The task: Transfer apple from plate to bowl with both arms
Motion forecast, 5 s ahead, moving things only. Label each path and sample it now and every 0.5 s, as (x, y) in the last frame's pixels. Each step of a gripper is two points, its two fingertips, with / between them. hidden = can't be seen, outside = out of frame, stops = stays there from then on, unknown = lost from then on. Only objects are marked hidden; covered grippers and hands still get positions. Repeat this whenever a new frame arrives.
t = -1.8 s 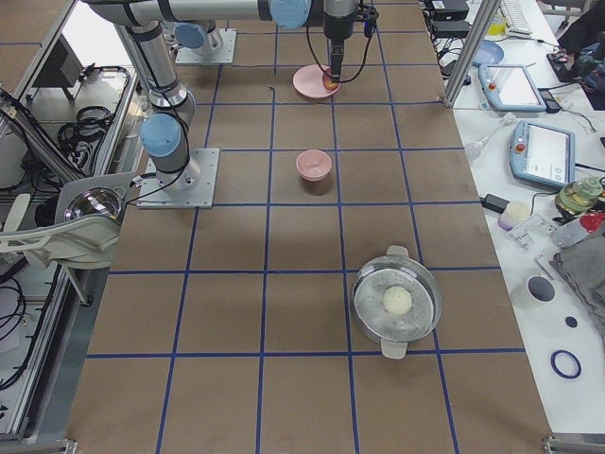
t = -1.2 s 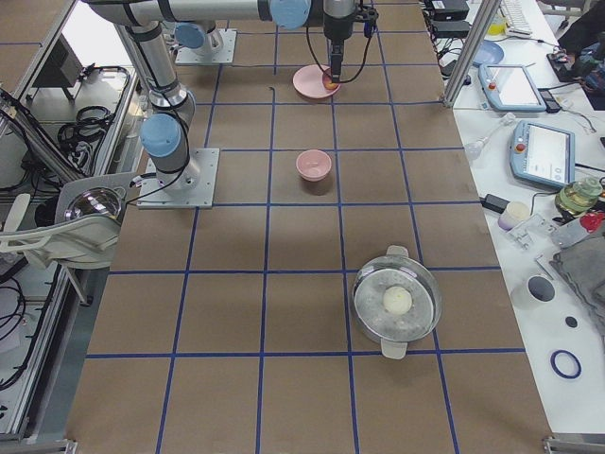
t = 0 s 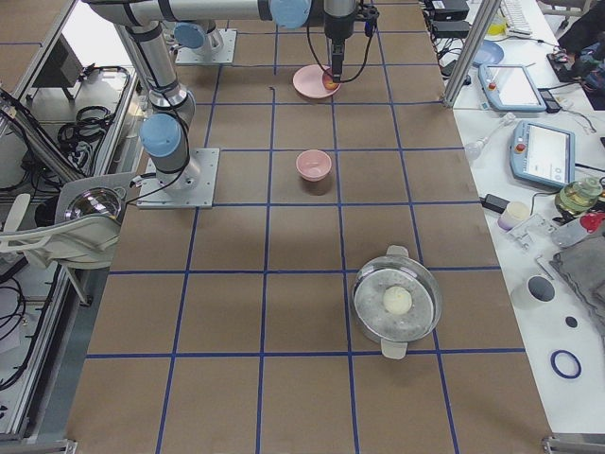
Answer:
red-yellow apple: (330, 80) (330, 80) (330, 80) (330, 80) (330, 80) (330, 80) hidden hidden (337, 63) (337, 55) (337, 52)
robot's left gripper: outside/(327, 4) outside/(328, 4) (334, 15)/(335, 27) (337, 53)/(339, 64) (334, 72)/(335, 84) (332, 76)/(333, 88) (330, 80)/(331, 90) (334, 74)/(334, 84) (337, 65)/(337, 74) (338, 58)/(338, 67) (338, 53)/(338, 62)
robot's right gripper: (338, 62)/(337, 81) (338, 62)/(337, 81) (338, 63)/(336, 82) (337, 63)/(336, 82) (337, 63)/(336, 82) (336, 65)/(335, 84) (325, 93)/(326, 111) (314, 130)/(315, 147) (306, 145)/(307, 159) (309, 157)/(309, 158) (314, 147)/(314, 148)

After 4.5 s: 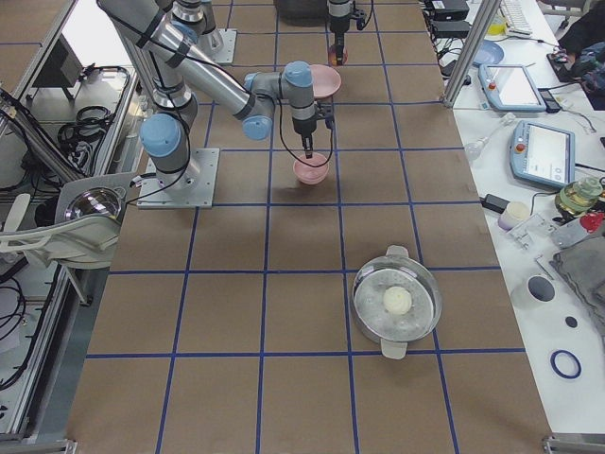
red-yellow apple: (337, 54) (337, 52) (337, 50) (337, 48) hidden hidden hidden (323, 86) (322, 97) (319, 113) (317, 118)
small pink bowl: (311, 167) (312, 152) (314, 137) (315, 121) stops
robot's left gripper: (338, 58)/(338, 67) (338, 52)/(338, 62) (338, 52)/(338, 61) (338, 51)/(338, 61) (338, 50)/(339, 60) (332, 51)/(332, 59) (324, 66)/(325, 74) (325, 85)/(327, 92) (325, 103)/(328, 111) (320, 113)/(323, 122) (318, 118)/(320, 127)
robot's right gripper: (309, 157)/(309, 158) (315, 145)/(315, 146) (317, 116)/(317, 117) (311, 113)/(311, 113) (317, 105)/(319, 112) (331, 84)/(334, 99) (328, 64)/(330, 80) (328, 57)/(329, 74) stops

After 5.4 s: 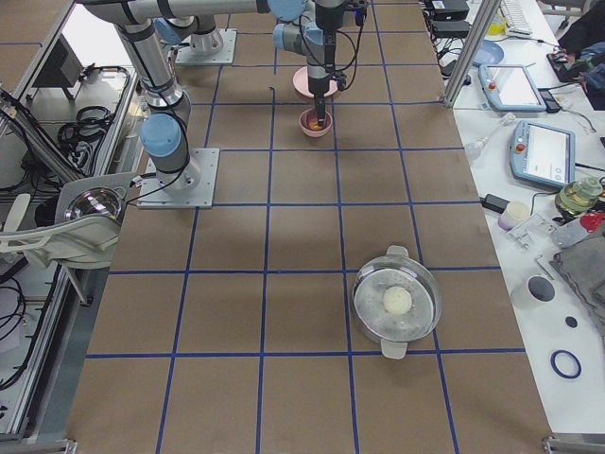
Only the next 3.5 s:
robot's left gripper: (318, 113)/(321, 125) (326, 91)/(327, 102) (326, 62)/(323, 73) (326, 26)/(324, 36) outside/(330, 7) outside stops

